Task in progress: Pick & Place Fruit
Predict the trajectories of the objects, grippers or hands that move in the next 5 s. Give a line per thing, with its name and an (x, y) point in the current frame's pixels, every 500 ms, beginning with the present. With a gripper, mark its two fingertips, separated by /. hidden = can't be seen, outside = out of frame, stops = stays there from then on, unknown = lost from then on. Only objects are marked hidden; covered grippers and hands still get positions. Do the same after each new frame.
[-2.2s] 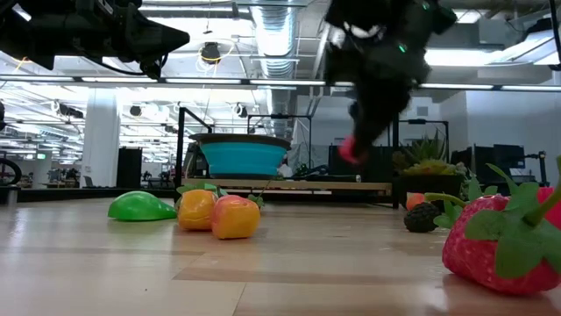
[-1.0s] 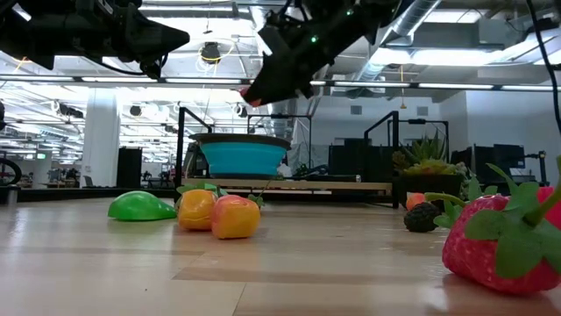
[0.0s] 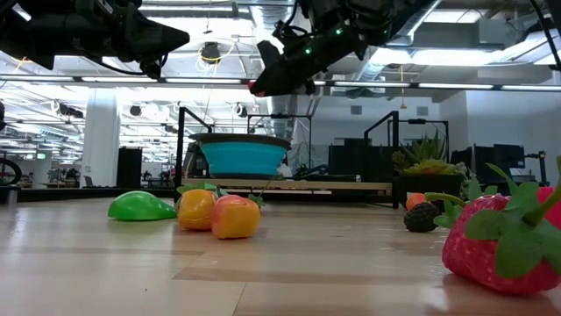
robot's right gripper: (251, 91)/(258, 94) (262, 101)/(268, 103) (254, 96)/(259, 98) (254, 96)/(260, 98) (254, 99)/(262, 102) (253, 101)/(254, 101) (295, 89)/(295, 89) (365, 117)/(365, 117) (427, 143)/(427, 143) (452, 176)/(454, 177) (426, 186)/(454, 189)

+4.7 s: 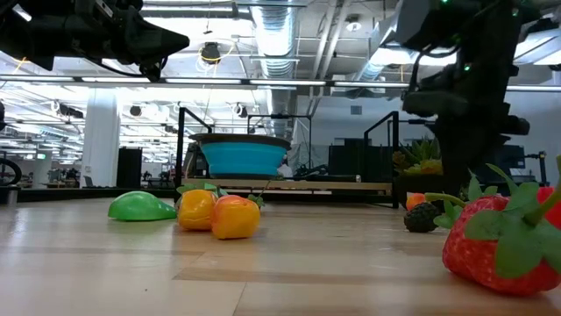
robot's right gripper: (448, 189)/(458, 190) (407, 181)/(439, 187) (400, 178)/(432, 183) (403, 184)/(437, 191) (405, 201)/(439, 209) (401, 204)/(432, 212) (399, 204)/(429, 211) (401, 206)/(431, 214) stops

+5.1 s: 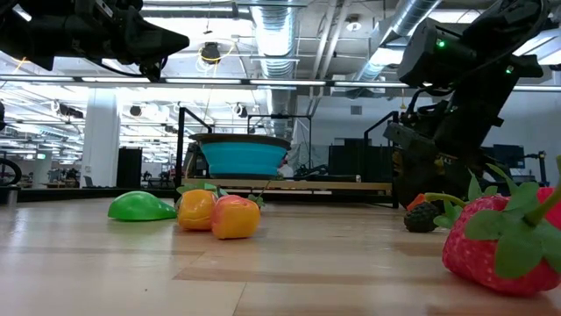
small orange-red fruit: (416, 203) (415, 205) (383, 163) (351, 122) (315, 80) (295, 50) (269, 59) (254, 85) (252, 110) (251, 131) hidden
robot's right gripper: (402, 207)/(432, 214) (408, 208)/(425, 213) (411, 209)/(422, 212) (373, 164)/(383, 169) (302, 75)/(310, 81) (286, 44)/(292, 50) (266, 44)/(272, 50) (245, 97)/(252, 99) (244, 120)/(251, 122) (244, 124)/(260, 127) (271, 101)/(275, 101)

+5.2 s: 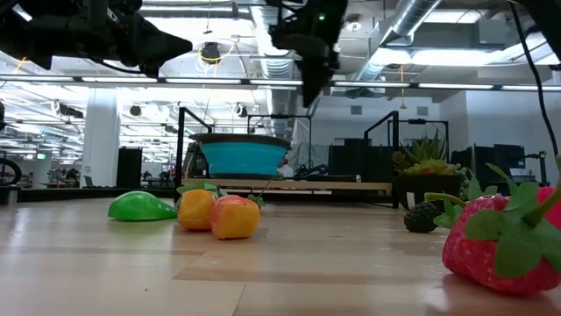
blackberry: (422, 218) (422, 218) (422, 218) (422, 218) (422, 218) (422, 218) (422, 218) (422, 218) (422, 218) (422, 218) (397, 187)
robot's right gripper: (307, 108)/(307, 108) (320, 110)/(320, 110) (385, 121)/(385, 121) (408, 164)/(402, 165) (429, 155)/(397, 164) (423, 151)/(398, 161) (423, 174)/(400, 181) (439, 231)/(414, 227) (435, 234)/(417, 230) (429, 232)/(419, 231) (430, 219)/(420, 219)

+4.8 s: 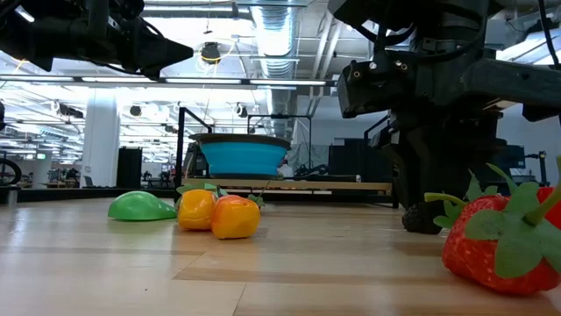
blackberry: (421, 218) (362, 140) (311, 85) (272, 64) (262, 76) (266, 104) hidden hidden hidden hidden hidden
robot's right gripper: (430, 232)/(419, 230) (390, 150)/(384, 155) (291, 72)/(293, 78) (248, 56)/(253, 60) (260, 75)/(265, 78) (257, 117)/(262, 118) (254, 115)/(264, 118) (257, 117)/(261, 118) (250, 101)/(251, 101) (272, 84)/(272, 84) (310, 59)/(310, 59)

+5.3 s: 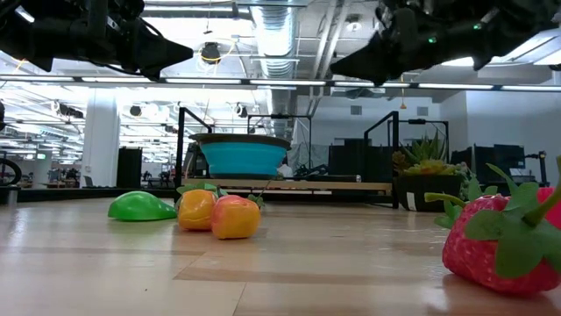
robot's right gripper: (331, 68)/(331, 68) (368, 71)/(368, 71) (382, 59)/(382, 59) (380, 32)/(380, 32) (383, 63)/(383, 63) (395, 55)/(395, 55) (395, 45)/(395, 45) (417, 73)/(417, 73) (500, 96)/(500, 96) (548, 114)/(543, 119) outside/(557, 176)

